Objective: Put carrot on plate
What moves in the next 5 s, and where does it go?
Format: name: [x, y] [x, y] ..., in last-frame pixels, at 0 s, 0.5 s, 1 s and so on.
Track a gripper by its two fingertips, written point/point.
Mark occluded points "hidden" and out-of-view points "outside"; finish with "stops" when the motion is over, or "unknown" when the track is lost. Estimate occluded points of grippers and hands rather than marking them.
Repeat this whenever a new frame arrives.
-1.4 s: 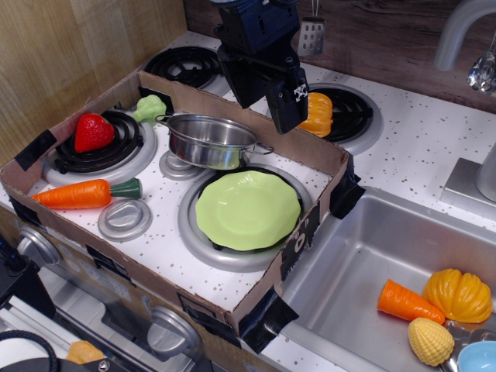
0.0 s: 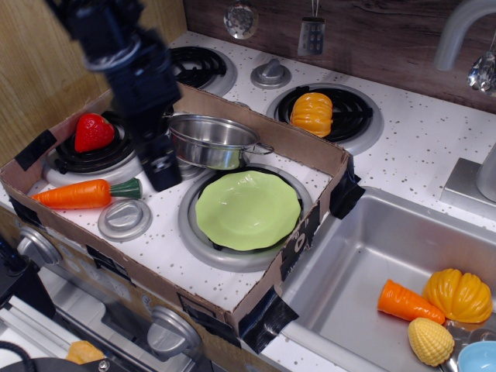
orange carrot with green stem: [88, 194] [88, 194] [88, 194] [88, 194] [95, 175] [104, 152] [113, 129] [202, 149] [251, 174] [238, 181] [240, 192]
black robot gripper: [167, 188]/[147, 155] [125, 198]/[114, 161] [99, 207]/[94, 168] [95, 213]/[92, 175] [107, 195]/[103, 161] [122, 169]/[118, 141] [138, 144]/[133, 121] [230, 164]/[217, 142] [279, 188]/[259, 165] [263, 194]/[246, 172] [267, 199]/[245, 173]

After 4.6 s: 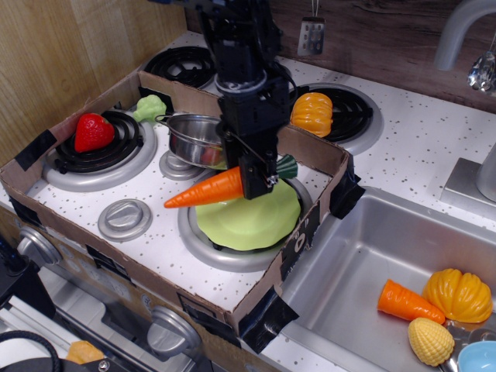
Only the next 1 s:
orange carrot with green stem: [235, 183] [240, 196] [239, 207]
black robot gripper: [260, 195]/[243, 174] [268, 201]/[244, 173] [269, 190]/[238, 154]

